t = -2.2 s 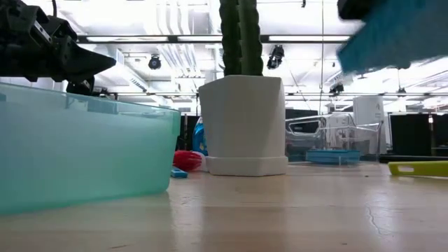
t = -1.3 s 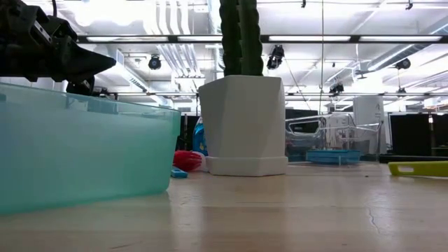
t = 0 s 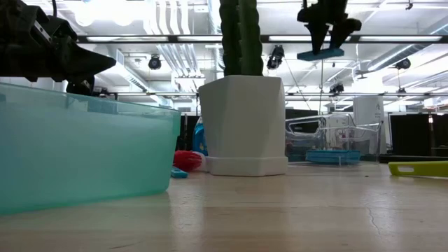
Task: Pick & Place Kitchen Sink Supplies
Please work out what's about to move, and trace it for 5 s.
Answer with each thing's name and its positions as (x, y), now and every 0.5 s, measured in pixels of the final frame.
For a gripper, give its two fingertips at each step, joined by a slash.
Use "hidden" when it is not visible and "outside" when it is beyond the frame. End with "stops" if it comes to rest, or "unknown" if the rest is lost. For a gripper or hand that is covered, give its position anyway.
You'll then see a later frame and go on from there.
blue sponge: (320, 54) (325, 84) (330, 110) (330, 125) (332, 135) (334, 144) (333, 145) (332, 144) stops
robot's right gripper: (317, 56)/(330, 58) (320, 86)/(333, 87) (328, 112)/(340, 113) (332, 131)/(345, 131) (328, 141)/(343, 141) (328, 144)/(343, 144) (331, 147)/(345, 146) (326, 145)/(341, 145) (327, 148)/(342, 148) (326, 148)/(342, 148) (323, 142)/(342, 143)

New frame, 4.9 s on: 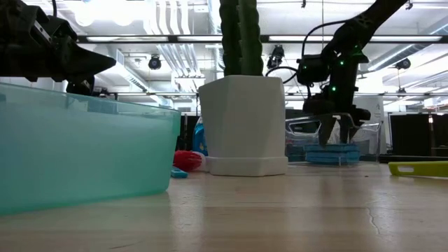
teal plastic tub: (84, 148) (84, 148) (84, 148) (84, 148) (84, 148) (84, 148) (84, 148) (87, 148) (91, 148) (95, 148) (97, 148)
robot's left gripper: (114, 68)/(114, 68) (115, 61)/(115, 61) (109, 7)/(109, 7) (103, 47)/(108, 19) (12, 59)/(30, 38) outside outside outside outside outside outside
robot's right gripper: (325, 145)/(343, 146) (317, 112)/(334, 115) (306, 48)/(327, 62) (298, 24)/(313, 43) (303, 20)/(313, 38) (307, 19)/(314, 35) (307, 19)/(314, 35) (307, 16)/(314, 34) stops

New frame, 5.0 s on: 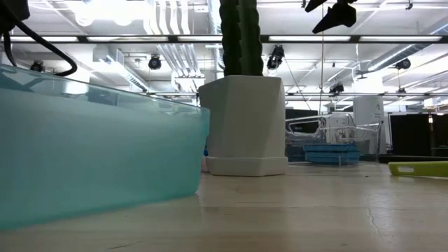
robot's left gripper: outside outside outside outside (34, 57)/(62, 23) outside outside outside outside outside outside
robot's right gripper: (307, 15)/(313, 34) (307, 15)/(313, 34) (307, 14)/(313, 34) (304, 12)/(311, 32) outside/(305, 23) outside outside outside outside outside outside

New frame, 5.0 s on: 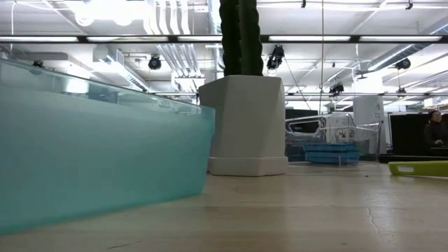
robot's right gripper: outside outside outside outside outside outside outside outside outside (286, 2)/(297, 14) (307, 63)/(315, 67)

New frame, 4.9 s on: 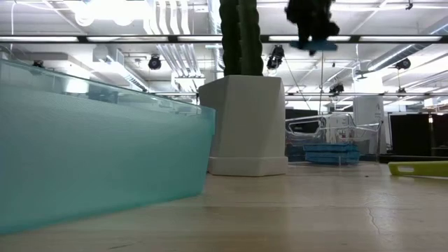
blue sponge: (313, 46) (321, 92) (332, 122) (333, 136) (332, 138) (330, 140) stops
robot's left gripper: outside outside outside outside outside outside outside outside outside outside (177, 3)/outside
robot's right gripper: (303, 51)/(312, 57) (313, 97)/(321, 101) (323, 129)/(330, 132) (323, 140)/(331, 143) (321, 141)/(329, 145) (320, 142)/(328, 146) (318, 125)/(328, 131) (305, 76)/(320, 89) (283, 20)/(295, 45) outside/(283, 28) outside/(275, 14)

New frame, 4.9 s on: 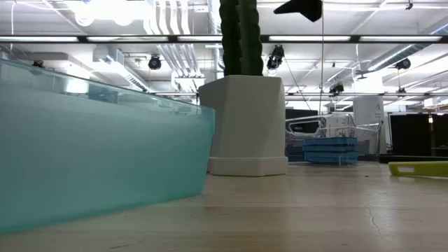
blue dish soap bottle: hidden hidden hidden hidden hidden hidden hidden hidden hidden (182, 93) (157, 97)
robot's left gripper: outside (195, 52)/(205, 41) (201, 86)/(211, 81) (200, 93)/(207, 91) (199, 99)/(204, 97) (204, 113)/(210, 111) (205, 113)/(209, 112) (204, 112)/(207, 110) (199, 91)/(202, 89) (182, 66)/(185, 63) (158, 68)/(162, 67)
robot's right gripper: outside/(275, 16) outside outside outside outside outside outside outside outside stops

